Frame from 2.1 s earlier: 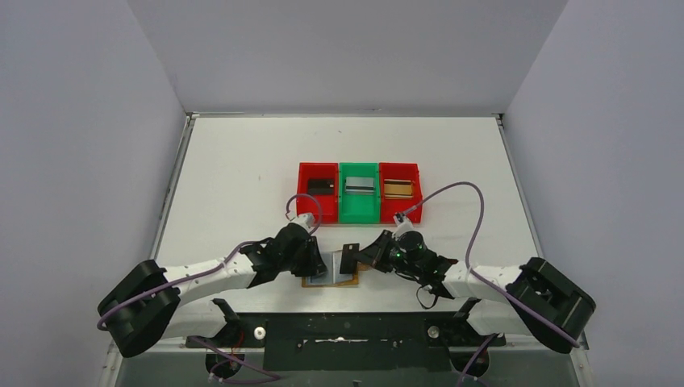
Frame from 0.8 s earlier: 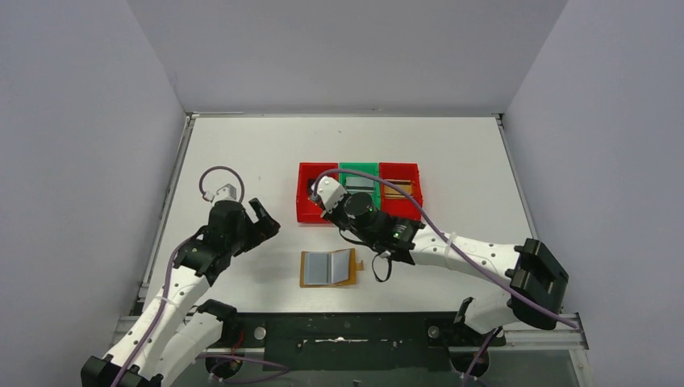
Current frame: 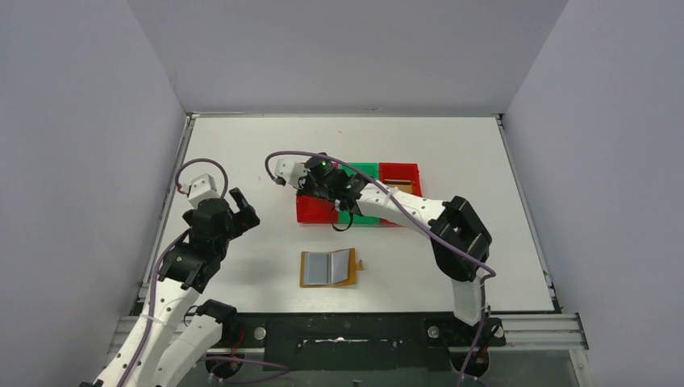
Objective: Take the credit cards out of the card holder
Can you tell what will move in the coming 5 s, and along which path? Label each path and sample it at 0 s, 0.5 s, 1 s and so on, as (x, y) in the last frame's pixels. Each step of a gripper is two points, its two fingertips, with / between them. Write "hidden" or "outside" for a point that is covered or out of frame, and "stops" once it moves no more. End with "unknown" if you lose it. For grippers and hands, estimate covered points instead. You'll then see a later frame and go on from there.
robot's left gripper: (224, 221)/(251, 208) (218, 220)/(247, 206) (209, 221)/(238, 206) (206, 221)/(234, 205) (206, 221)/(235, 205) (207, 221)/(236, 205) (210, 222)/(239, 206) (212, 222)/(241, 207) (211, 223)/(240, 207) (212, 222)/(241, 207) (223, 223)/(252, 210)
robot's right gripper: (312, 181)/(312, 181) (316, 184)/(316, 184) (318, 177)/(318, 177) (317, 182)/(318, 177) (317, 186)/(318, 177) (315, 185)/(318, 173) (313, 184)/(328, 179) (303, 258)/(321, 255) (308, 267)/(325, 264) (309, 268)/(321, 266) (309, 264)/(315, 263)

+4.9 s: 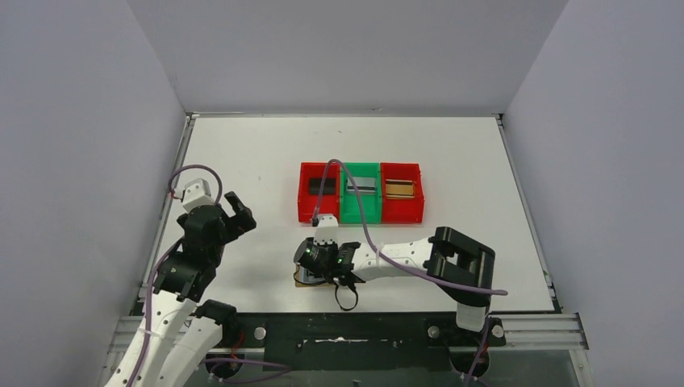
robot's left gripper: (220, 223)/(248, 209) (269, 233)/(290, 227) (307, 249)/(324, 247) (314, 256)/(329, 255) (330, 258)/(341, 258) (340, 260)/(352, 262) (345, 255)/(358, 259) (323, 236)/(342, 238) (274, 251)/(299, 242) (274, 252)/(296, 243) (296, 260)/(311, 257)
robot's right gripper: (310, 265)/(316, 264) (315, 256)/(321, 257) (322, 249)/(326, 251) (325, 251)/(329, 253) (336, 251)/(344, 255) (356, 245)/(368, 251) (371, 239)/(387, 251) (375, 244)/(389, 253) (329, 230)/(344, 233) (318, 252)/(330, 254) (323, 259)/(328, 260)

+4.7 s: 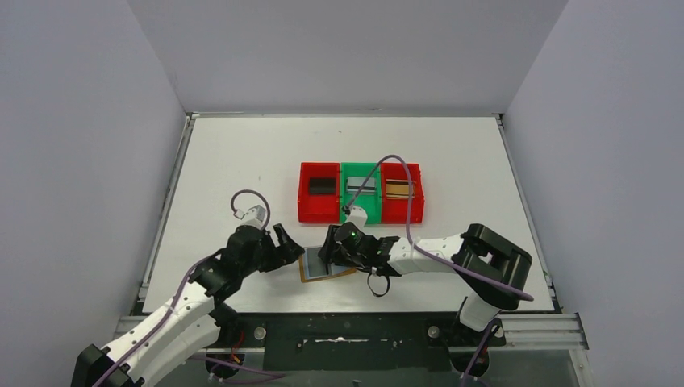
robot's left gripper: (285, 255)/(303, 249) (300, 260)/(311, 258) (304, 262)/(312, 260) (302, 265)/(308, 264) (301, 265)/(307, 264) (301, 263)/(313, 262) (293, 262)/(307, 260) (293, 264)/(301, 262) stops

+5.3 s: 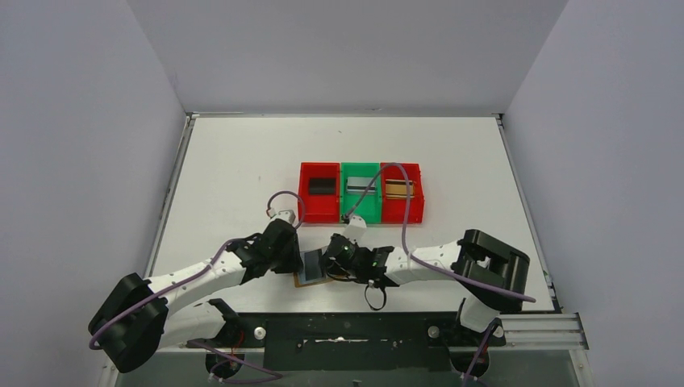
second black credit card: (314, 265) (318, 264) (318, 265) (319, 265) (321, 265) (323, 266) (325, 266) (326, 266) (329, 266) (338, 265) (342, 260)
robot's left gripper: (298, 265)/(302, 265) (298, 265)/(308, 265) (302, 257)/(313, 257) (302, 263)/(308, 264) (307, 262)/(309, 262) (308, 262)/(310, 262) (310, 261)/(311, 261) (308, 263)/(309, 263) (308, 263)/(309, 263) (305, 264)/(309, 264) (292, 255)/(318, 255)
robot's right gripper: (320, 261)/(320, 261) (326, 261)/(327, 261) (324, 263)/(325, 263) (325, 263)/(326, 264) (325, 263)/(328, 264) (327, 264)/(327, 264) (328, 263)/(332, 265) (328, 263)/(328, 263) (334, 263)/(334, 263) (345, 264)/(345, 264) (346, 259)/(346, 259)

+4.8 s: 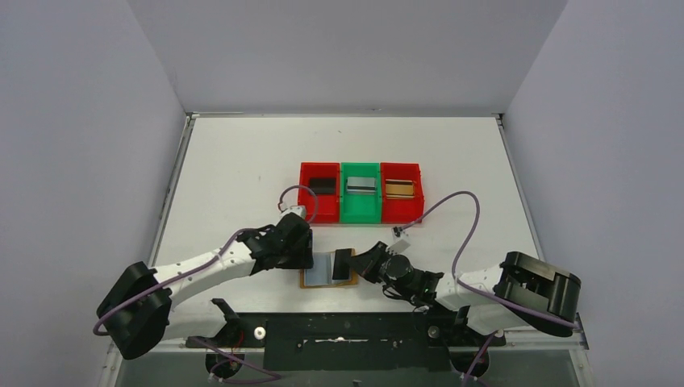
second black credit card: (342, 264) (341, 252) (337, 233) (330, 214) hidden hidden hidden hidden hidden hidden hidden
robot's left gripper: (298, 263)/(312, 263) (271, 223)/(300, 220) (230, 220)/(259, 210) (226, 216)/(255, 206) (213, 215)/(242, 203) stops
robot's right gripper: (346, 261)/(346, 261) (346, 255)/(346, 255) (345, 233)/(345, 233) (320, 207)/(320, 207) (315, 195)/(315, 195) (317, 187)/(317, 187) (318, 187)/(318, 187) (319, 182)/(319, 182) (321, 186)/(322, 184) (321, 188)/(322, 181) (319, 185)/(321, 173)

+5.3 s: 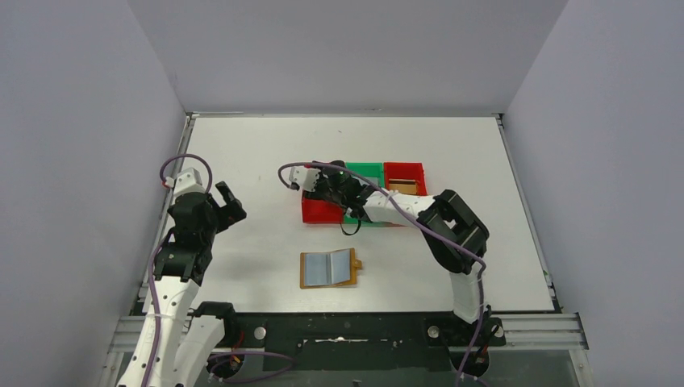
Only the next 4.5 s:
robot's left gripper: (209, 215)/(238, 202) (210, 215)/(239, 202) (212, 216)/(241, 202) (220, 217)/(249, 205) (234, 214)/(262, 207) (233, 214)/(261, 206) (233, 214)/(261, 207) (243, 216)/(269, 209) (295, 259)/(313, 256) (304, 272)/(319, 269)
robot's right gripper: (319, 182)/(323, 169) (328, 164)/(351, 155) (317, 236)/(339, 233) (312, 260)/(332, 258) (305, 264)/(324, 262) (308, 264)/(318, 264) (308, 265)/(319, 264) (312, 264)/(314, 264) stops

